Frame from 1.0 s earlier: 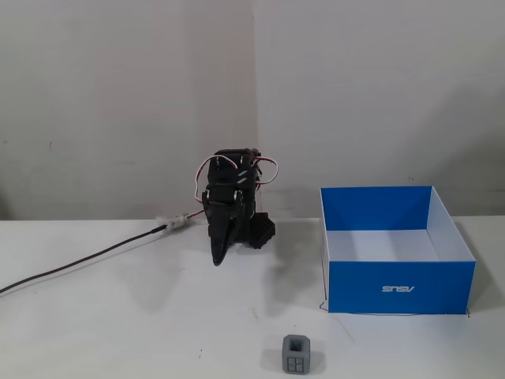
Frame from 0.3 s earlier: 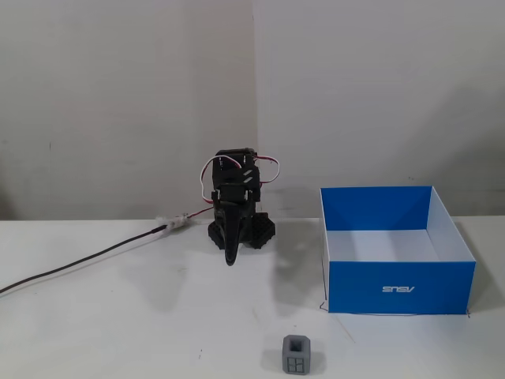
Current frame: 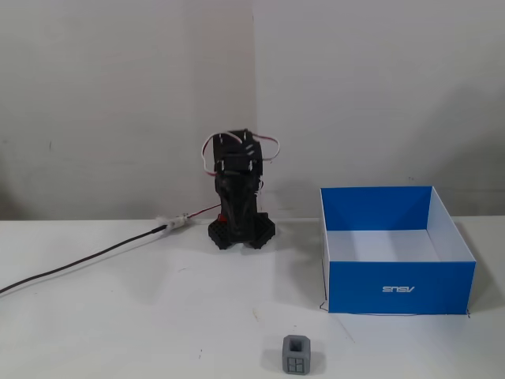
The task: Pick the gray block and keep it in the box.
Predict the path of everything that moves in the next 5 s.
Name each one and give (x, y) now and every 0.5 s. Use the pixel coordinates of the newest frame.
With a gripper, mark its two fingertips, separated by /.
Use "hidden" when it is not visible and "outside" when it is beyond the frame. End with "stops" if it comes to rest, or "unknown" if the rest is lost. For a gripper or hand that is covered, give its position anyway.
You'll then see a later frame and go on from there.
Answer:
gray block: (296, 355) (296, 355) (297, 354) (298, 354) (295, 348) (272, 321) (327, 215) (358, 222) hidden hidden hidden
gripper: (240, 233)/(240, 233) (275, 286)/(275, 286) (292, 319)/(307, 329) (279, 344)/(286, 366) (297, 348)/(302, 358) (273, 315)/(276, 324) (322, 217)/(334, 215) (349, 225)/(369, 219) (320, 232)/(322, 232) (241, 268)/(241, 268) (227, 262)/(227, 262)

